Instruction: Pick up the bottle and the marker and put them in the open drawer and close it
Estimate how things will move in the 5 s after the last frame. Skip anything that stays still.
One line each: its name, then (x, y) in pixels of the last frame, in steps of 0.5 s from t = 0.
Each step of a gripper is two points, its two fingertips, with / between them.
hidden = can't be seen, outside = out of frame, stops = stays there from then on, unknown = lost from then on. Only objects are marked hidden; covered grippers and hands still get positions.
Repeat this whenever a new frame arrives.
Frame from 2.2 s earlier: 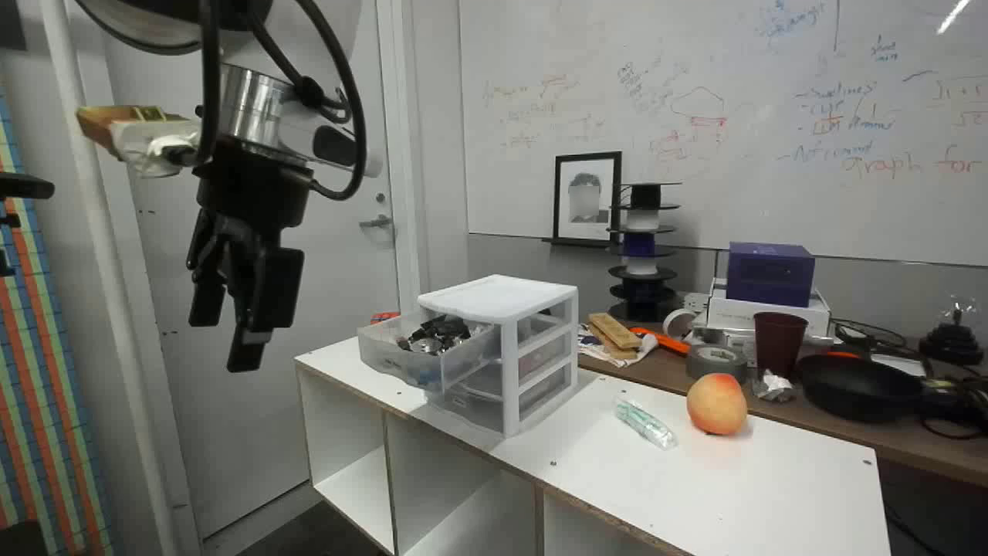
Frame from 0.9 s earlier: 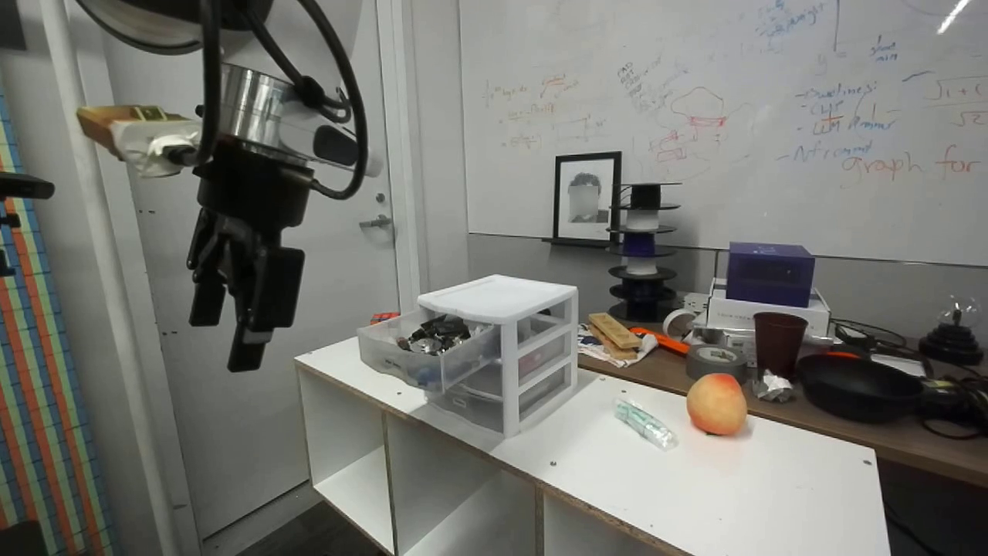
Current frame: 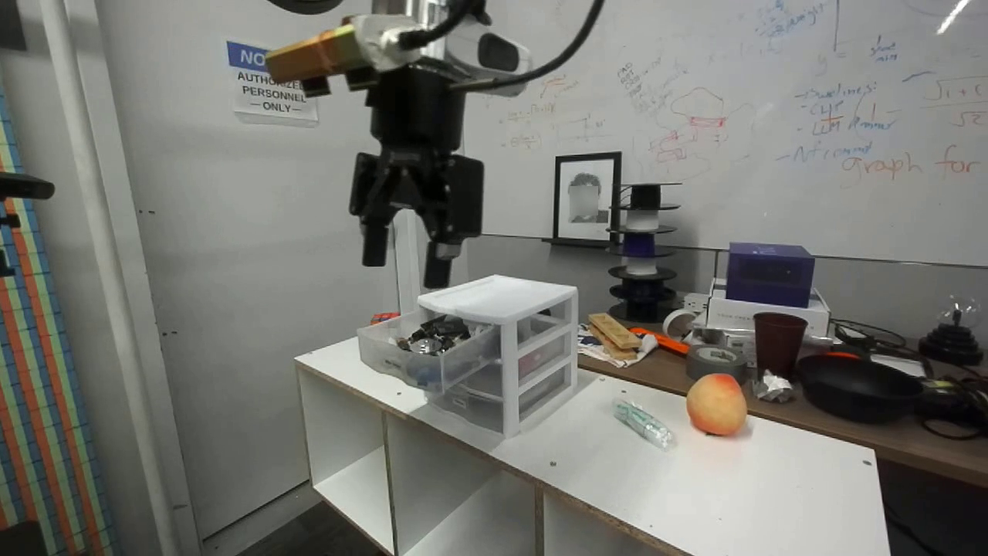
small clear greenish bottle: (645, 423) (645, 423) (645, 423) (645, 423) (645, 423) (645, 423) (646, 423) (645, 409) (641, 383) (599, 324) (484, 315)
gripper: (436, 288)/(376, 269) (560, 305)/(505, 279) (639, 314)/(599, 282) (648, 345)/(627, 307) (645, 397)/(637, 357) (641, 418)/(638, 378) (636, 431)/(636, 404) (633, 433)/(633, 427) (631, 395)/(631, 389) (590, 334)/(590, 328) (476, 327)/(475, 322)

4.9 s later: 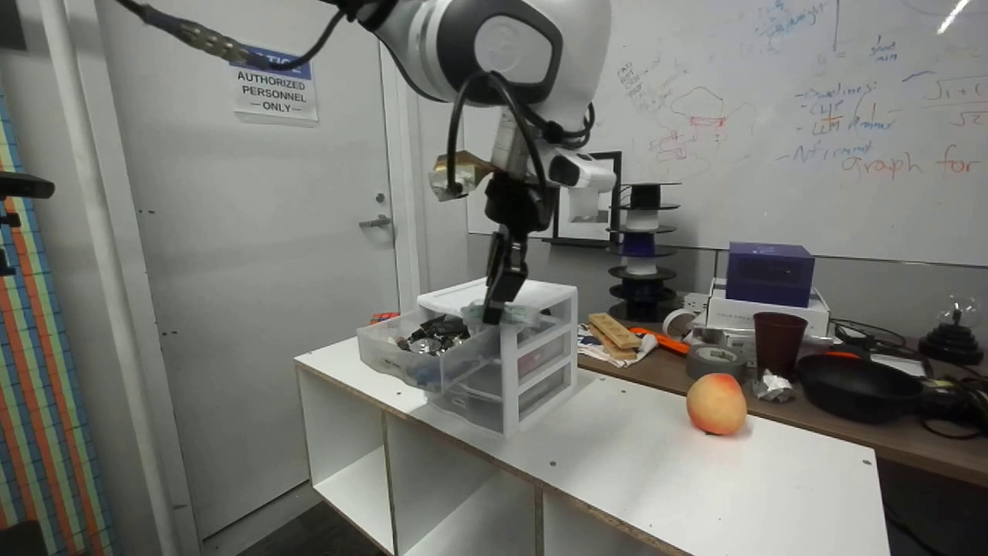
small clear greenish bottle: (502, 315) (408, 308) (386, 287) (409, 305) (425, 320) (418, 333) (420, 347) stops
gripper: (493, 326)/(492, 321) (370, 316)/(368, 313) (379, 297)/(378, 294) (428, 323)/(426, 318) (416, 328)/(414, 323) (409, 344)/(409, 339) (416, 336)/(409, 318) (350, 274)/(330, 263) (340, 298)/(318, 287) (392, 348)/(372, 334) (402, 341)/(386, 323)

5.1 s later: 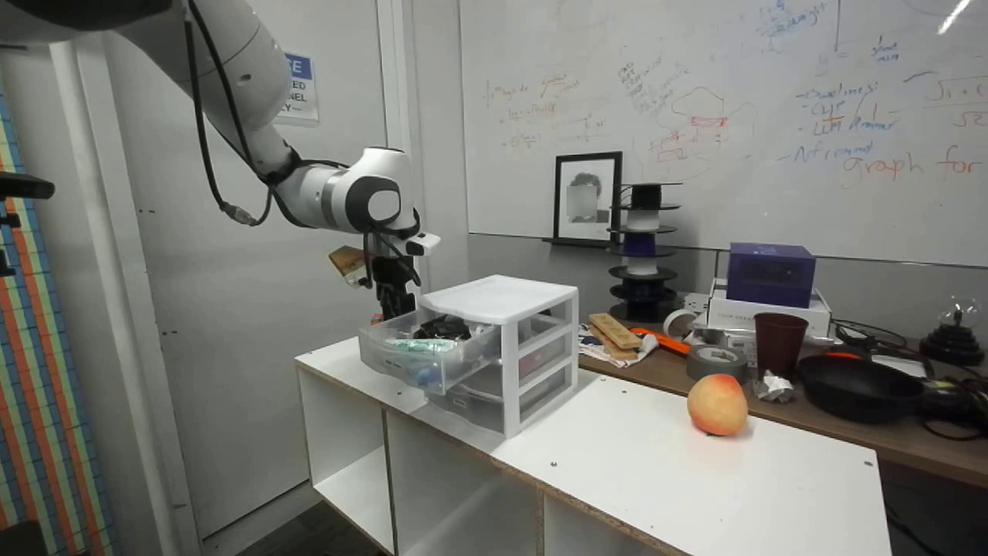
black marker: hidden hidden hidden hidden hidden hidden (372, 295) (389, 300) (413, 307) (437, 314) (431, 328)
gripper: (404, 343)/(389, 325) (408, 358)/(394, 340) (409, 366)/(397, 349) (408, 361)/(403, 355) (404, 363)/(401, 359) (405, 350)/(402, 348) (390, 308)/(386, 307) (379, 264)/(377, 263) (425, 259)/(423, 257) (466, 307)/(463, 302) (432, 331)/(428, 325)

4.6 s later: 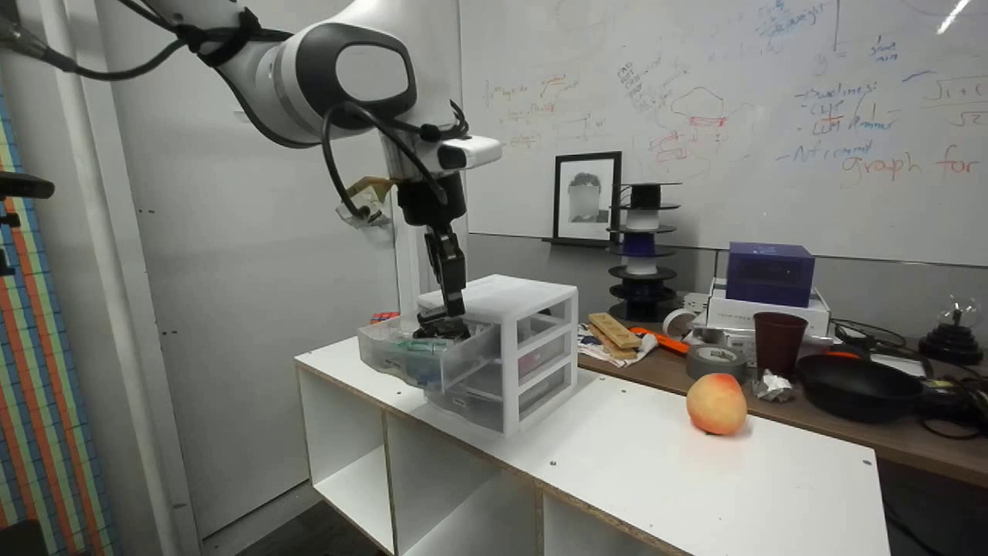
small clear greenish bottle: (420, 347) (418, 350) (418, 351) (418, 351) (418, 351) (420, 350) (440, 339) (454, 332) hidden hidden hidden
black marker: (442, 315) (428, 331) (429, 334) (431, 335) (431, 335) (432, 335) (452, 327) (465, 321) hidden hidden hidden
translucent plastic drawer: (437, 346) (437, 346) (437, 346) (437, 346) (437, 346) (438, 345) (459, 336) (480, 328) (498, 321) stops
gripper: (457, 315)/(454, 310) (431, 333)/(425, 325) (436, 305)/(419, 286) (349, 272)/(328, 259) (358, 327)/(322, 315) (388, 397)/(344, 380) (409, 378)/(389, 375) (429, 357)/(428, 357) (460, 354)/(458, 353) (452, 359)/(450, 359) (398, 348)/(396, 347)

